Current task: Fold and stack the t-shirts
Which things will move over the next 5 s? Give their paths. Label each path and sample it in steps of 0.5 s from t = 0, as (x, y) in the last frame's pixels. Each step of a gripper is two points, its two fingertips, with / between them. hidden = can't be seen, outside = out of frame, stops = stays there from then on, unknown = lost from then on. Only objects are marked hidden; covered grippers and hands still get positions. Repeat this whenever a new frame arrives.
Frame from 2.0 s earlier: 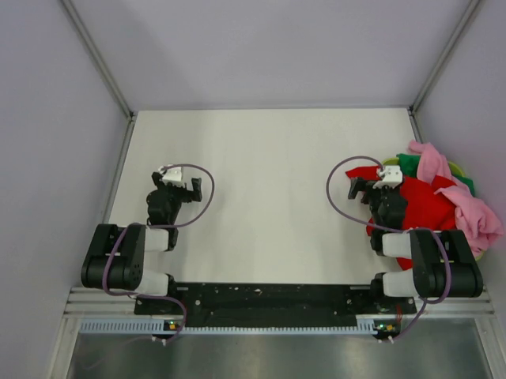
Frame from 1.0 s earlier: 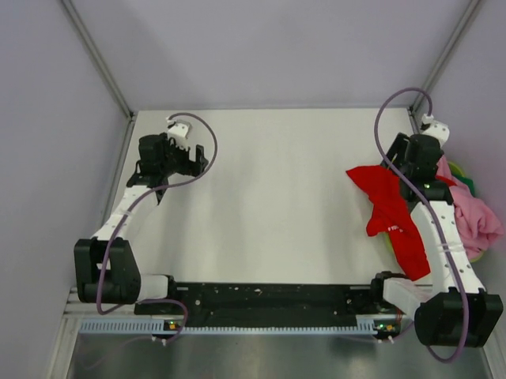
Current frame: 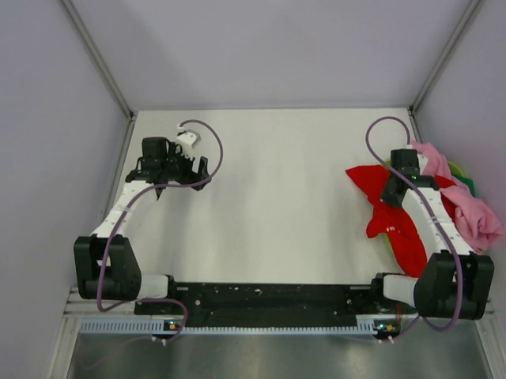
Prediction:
red t-shirt: (407, 209) (407, 206) (406, 195) (379, 200) (377, 201) (377, 201) (372, 200) (216, 142) (218, 193) (223, 193) (227, 191)
robot's left gripper: (191, 169)/(210, 179) (190, 166)/(210, 176) (185, 154)/(206, 165) (172, 147)/(196, 156) (172, 148)/(196, 158) (172, 150)/(196, 160) (170, 150)/(194, 160) (145, 146)/(174, 152) (134, 142)/(164, 149) (157, 170)/(179, 183) (181, 220)/(194, 239)
robot's right gripper: (392, 202)/(392, 203) (416, 158)/(416, 158) (421, 52)/(421, 52) (298, 54)/(299, 53) (299, 185)/(318, 168) (303, 201)/(318, 193) (291, 175)/(291, 175) (251, 80)/(251, 80) (287, 132)/(294, 132) (281, 165)/(298, 154) (269, 199)/(282, 189)

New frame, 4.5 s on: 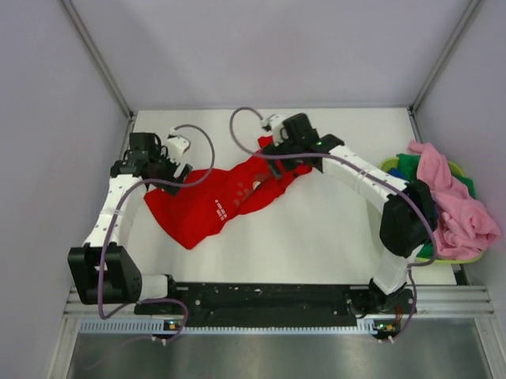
red t-shirt: (223, 193) (227, 191) (231, 188) (241, 186) (253, 197) (253, 196) (251, 197) (251, 195) (254, 193) (277, 184) (283, 182)
robot's left gripper: (159, 174)/(181, 188) (181, 220)/(195, 239) (190, 232)/(190, 232) (174, 175)/(174, 175) (159, 157)/(159, 157) (171, 142)/(188, 153) (174, 202)/(185, 219) (174, 223)/(183, 240) (180, 230)/(180, 230) (156, 158)/(156, 158) (114, 140)/(114, 140)
robot's right gripper: (273, 171)/(289, 159) (269, 198)/(281, 189) (277, 187)/(277, 187) (304, 154)/(304, 154) (342, 154)/(343, 154) (314, 154)/(335, 150) (311, 209)/(329, 206) (302, 229)/(319, 228) (314, 226)/(314, 226) (344, 152)/(344, 152) (410, 135)/(410, 135)

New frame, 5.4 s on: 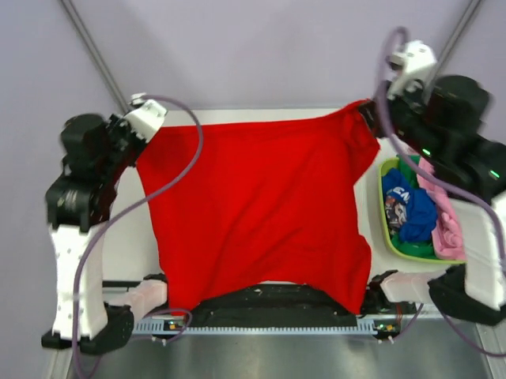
red t-shirt: (259, 205) (259, 201) (261, 187) (261, 188) (261, 188) (261, 188) (258, 184) (254, 180) stops
robot's left gripper: (134, 130)/(134, 130) (167, 142)/(167, 142) (170, 128)/(170, 128) (160, 129)/(179, 143) (167, 226)/(172, 246) (170, 229)/(171, 232) (158, 214)/(158, 214) (160, 208)/(160, 208) (163, 197)/(166, 200) (139, 165)/(152, 170) (161, 205)/(169, 216)
robot's right gripper: (360, 104)/(361, 104) (297, 123)/(297, 123) (305, 113)/(307, 113) (315, 137)/(340, 136) (316, 234)/(337, 233) (321, 255)/(326, 256) (317, 248)/(317, 248) (327, 208)/(328, 208) (318, 189)/(320, 189) (327, 165)/(339, 167) (334, 216)/(349, 220)

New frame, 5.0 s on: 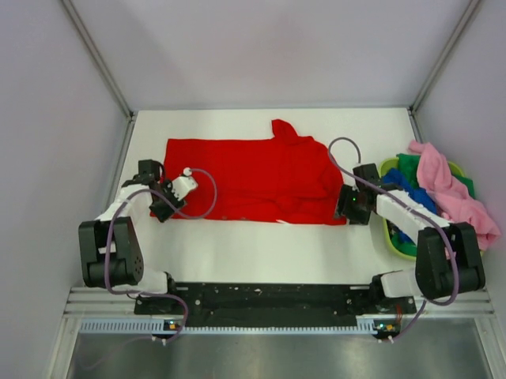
red t-shirt: (254, 180) (254, 182) (248, 198) stops
robot's left gripper: (161, 206)/(169, 218) (163, 212)/(163, 212) (147, 228)/(155, 238) (214, 200)/(215, 205) (261, 227)/(261, 228) (273, 224)/(273, 225) (263, 170)/(265, 173) (263, 178)/(270, 186) (263, 187)/(263, 187) (243, 167)/(252, 178) (153, 199)/(163, 213)
robot's right gripper: (334, 217)/(349, 222) (341, 222)/(342, 223) (338, 232)/(348, 236) (331, 214)/(331, 214) (324, 213)/(324, 213) (316, 216)/(317, 216) (307, 177)/(307, 177) (321, 185)/(321, 186) (326, 216)/(326, 216) (335, 212)/(346, 216) (328, 234)/(345, 241)

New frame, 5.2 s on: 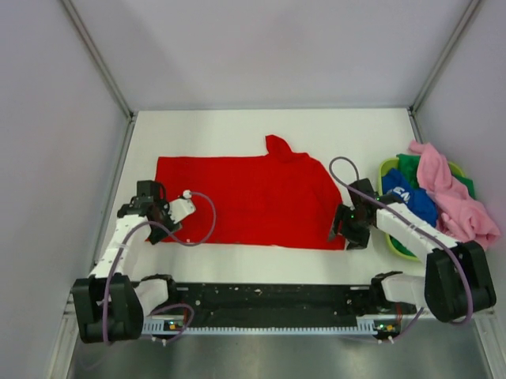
red t-shirt: (248, 201) (249, 201) (248, 208) (249, 213) (249, 213) (249, 213) (249, 213) (249, 219) (248, 226) (246, 229) (245, 230)
robot's left gripper: (149, 223)/(158, 237) (155, 237)/(155, 237) (148, 246)/(153, 253) (146, 178)/(157, 190) (150, 163)/(164, 169) (157, 170)/(168, 174) (165, 170)/(165, 170) (164, 178)/(164, 178) (154, 188)/(154, 188) (147, 192)/(147, 192) (123, 201)/(129, 208)
robot's right gripper: (329, 240)/(346, 247) (338, 244)/(339, 244) (347, 247)/(357, 248) (320, 169)/(331, 169) (284, 164)/(298, 159) (286, 169)/(288, 168) (290, 162)/(290, 162) (311, 194)/(312, 194) (331, 208)/(331, 208) (324, 222)/(324, 222) (320, 233)/(320, 233)

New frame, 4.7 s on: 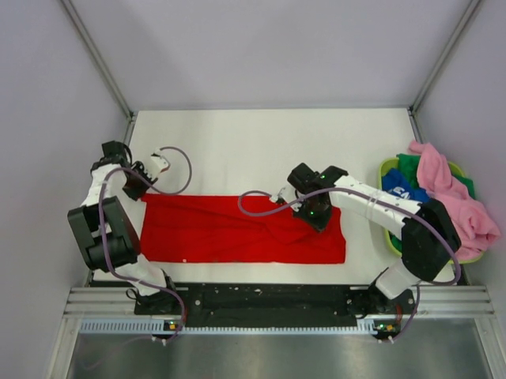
red t-shirt: (245, 230) (245, 230) (245, 230) (245, 230) (245, 230) (245, 230) (245, 230) (245, 230) (245, 231) (250, 221) (254, 210)
robot's left gripper: (140, 193)/(143, 196) (142, 194)/(148, 201) (244, 207)/(243, 216) (278, 242)/(276, 248) (282, 238)/(280, 245) (284, 239)/(284, 239) (273, 233)/(273, 233) (268, 243)/(267, 244) (274, 237)/(272, 243) (243, 199)/(245, 204) (173, 194)/(177, 198)
robot's right gripper: (319, 231)/(319, 230) (319, 233)/(320, 233) (318, 226)/(318, 226) (314, 226)/(314, 226) (313, 226)/(314, 226) (314, 225)/(314, 225) (309, 238)/(310, 238) (309, 254)/(316, 252) (315, 208)/(316, 208) (325, 200)/(325, 200) (322, 152)/(323, 152)

